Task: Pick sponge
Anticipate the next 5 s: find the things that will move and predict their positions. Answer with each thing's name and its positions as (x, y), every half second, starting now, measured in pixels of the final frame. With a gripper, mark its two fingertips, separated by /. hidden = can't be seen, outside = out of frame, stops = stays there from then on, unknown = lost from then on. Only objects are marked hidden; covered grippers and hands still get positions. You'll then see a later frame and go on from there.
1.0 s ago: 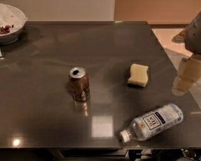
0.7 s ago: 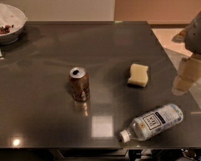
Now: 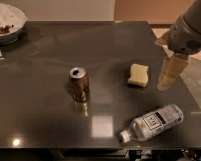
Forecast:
yellow sponge: (138, 75) (138, 75) (138, 75) (138, 75) (138, 75) (138, 74) (139, 73) (139, 66) (139, 54) (137, 46) (135, 41)
robot gripper: (162, 88)/(157, 43) (152, 86)/(149, 47) (147, 87)/(145, 52) (144, 88)/(142, 56) (143, 86)/(141, 60) (141, 85)/(140, 63) (142, 83)/(141, 64) (143, 75)/(142, 56) (144, 64)/(142, 45) (142, 57)/(139, 36) (140, 52)/(137, 31)

